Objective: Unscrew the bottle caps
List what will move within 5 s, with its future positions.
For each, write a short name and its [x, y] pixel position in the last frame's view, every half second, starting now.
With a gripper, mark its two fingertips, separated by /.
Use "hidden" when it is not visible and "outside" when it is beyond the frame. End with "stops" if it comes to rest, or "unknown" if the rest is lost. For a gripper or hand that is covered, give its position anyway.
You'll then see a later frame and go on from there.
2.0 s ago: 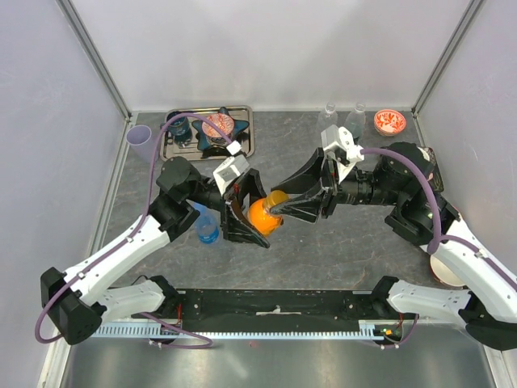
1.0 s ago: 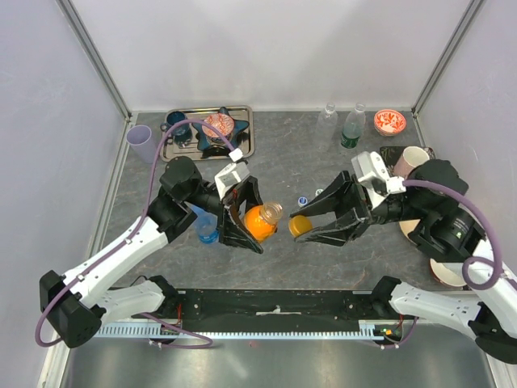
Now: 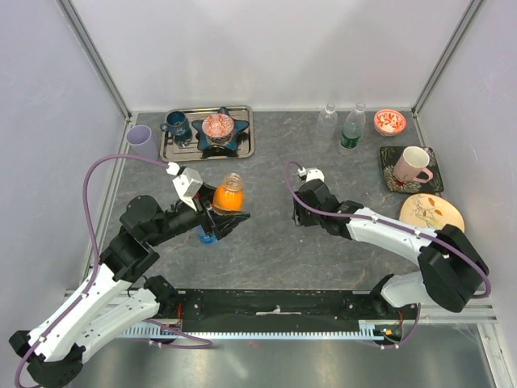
orange juice bottle: [229, 196] [228, 199] [228, 199] [246, 197] [258, 195] [261, 193] [275, 188] [316, 177] [343, 170] hidden hidden
robot's left gripper: [238, 194]/[249, 212] [237, 198]/[249, 215] [237, 198]/[249, 215] [245, 198]/[256, 215] [265, 194]/[273, 212] [270, 192]/[277, 210] [269, 191]/[277, 209] [220, 175]/[246, 187] [207, 188]/[234, 199] [206, 192]/[232, 204] [209, 193]/[235, 204]
robot's right gripper: [296, 217]/[306, 215] [294, 221]/[304, 220] [288, 221]/[307, 218] [288, 161]/[310, 158] [267, 174]/[283, 165] [263, 179]/[275, 172] [263, 179]/[271, 174] [304, 156]/[316, 155] [356, 156]/[366, 160] [354, 156]/[363, 161] [349, 155]/[362, 161]

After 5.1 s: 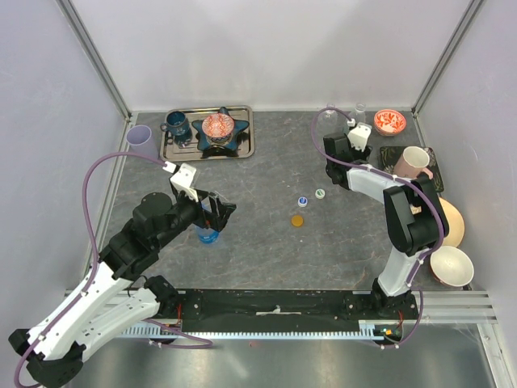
clear water bottle with blue label: [206, 226] [206, 226] [206, 226] [206, 226] [206, 226] [208, 227] [223, 229] [270, 190] [265, 205] [248, 206] [247, 205]
blue bottle cap: [199, 209] [199, 209] [199, 209] [199, 209] [199, 209] [199, 209] hidden [294, 162] [287, 173] [272, 168] [269, 167]
robot's left gripper: [209, 193]/[234, 204] [208, 193]/[234, 204] [204, 191]/[230, 202] [147, 182]/[180, 178] [131, 193]/[164, 185] [134, 195]/[167, 188] [141, 191]/[174, 185] [215, 164]/[241, 171] [266, 177]/[268, 200] [267, 190]/[266, 214] [266, 195]/[266, 212]
robot's right gripper: [347, 157]/[363, 164] [344, 162]/[364, 169] [341, 142]/[365, 153] [234, 197]/[257, 183] [190, 204]/[212, 185] [190, 212]/[207, 198] [212, 205]/[221, 199] [283, 161]/[293, 159] [276, 177]/[284, 174] [260, 172]/[266, 168] [256, 172]/[270, 163]

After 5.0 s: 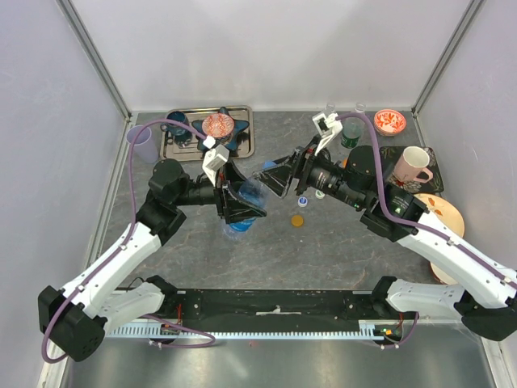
clear water bottle with blue label: [247, 205] [249, 192] [245, 188] [245, 189] [245, 190] [246, 194] [251, 208] [249, 221] [249, 216] [251, 204] [248, 185]
blue bottle cap: [269, 167] [266, 155] [261, 153] [261, 153] [261, 154] [262, 159] [271, 173] [275, 192] [274, 187] [273, 172] [265, 151]
robot's left gripper: [266, 195]/[266, 211] [257, 178]/[270, 193] [248, 174]/[265, 187] [246, 173]/[264, 186] [246, 173]/[264, 186] [252, 177]/[268, 192] [271, 201]/[269, 220] [270, 220]/[260, 238] [269, 211]/[263, 231] [267, 197]/[268, 215] [254, 172]/[269, 188]
robot's right gripper: [256, 172]/[272, 162] [266, 141]/[289, 140] [256, 145]/[274, 144] [258, 145]/[271, 145] [260, 147]/[266, 147] [261, 152]/[265, 151] [269, 174]/[272, 168] [273, 198]/[273, 189] [273, 201]/[279, 180] [274, 193]/[287, 162] [271, 145]/[296, 139]

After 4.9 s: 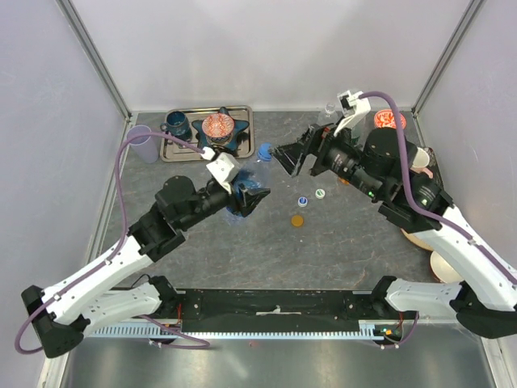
clear water bottle with blue label: [248, 186] [245, 182] [245, 181] [245, 183] [249, 190] [256, 208] [255, 218] [257, 212] [230, 205] [206, 200] [205, 201]
blue bottle cap: [266, 151] [259, 150] [258, 150] [258, 151] [267, 157] [280, 175] [294, 186] [326, 163] hidden hidden hidden
robot's left gripper: [255, 172]/[269, 189] [241, 167]/[260, 180] [240, 167]/[259, 180] [240, 168]/[259, 181] [250, 177]/[266, 193] [274, 202]/[273, 221] [272, 225]/[260, 242] [274, 213]/[268, 229] [228, 183]/[241, 194] [211, 187]/[226, 195] [210, 187]/[225, 195]
robot's right gripper: [272, 147]/[297, 139] [258, 140]/[283, 138] [255, 142]/[275, 141] [255, 145]/[263, 145] [260, 155]/[268, 152] [273, 179]/[277, 170] [277, 208]/[277, 195] [307, 170]/[313, 159] [287, 191]/[295, 188] [269, 217]/[276, 215] [263, 215]/[274, 212]

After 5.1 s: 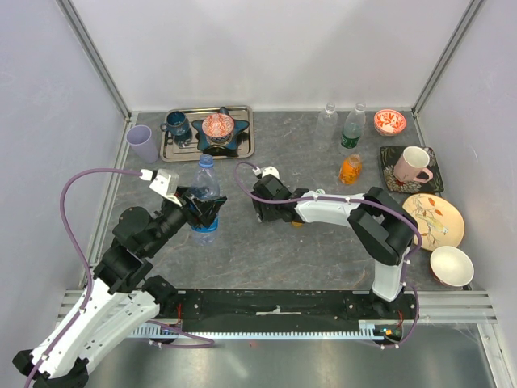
clear water bottle with blue label: [205, 201] [211, 202] [238, 205] [244, 204] [249, 199] [272, 175] [302, 155] [308, 162] stops
robot's left gripper: [209, 187]/[225, 195] [211, 187]/[226, 195] [251, 194]/[260, 209] [260, 194]/[266, 209] [259, 191]/[266, 206] [229, 178]/[251, 193] [200, 194]/[225, 205] [200, 200]/[224, 211] [204, 202]/[228, 213] stops
robot's right gripper: [261, 216]/[276, 211] [257, 170]/[278, 167] [266, 146]/[289, 139] [255, 170]/[272, 162] [257, 170]/[264, 166] [276, 155]/[285, 152] [311, 135]/[321, 135] [309, 141]/[319, 142] [308, 141]/[319, 142] [306, 143]/[324, 144] [303, 138]/[327, 139]

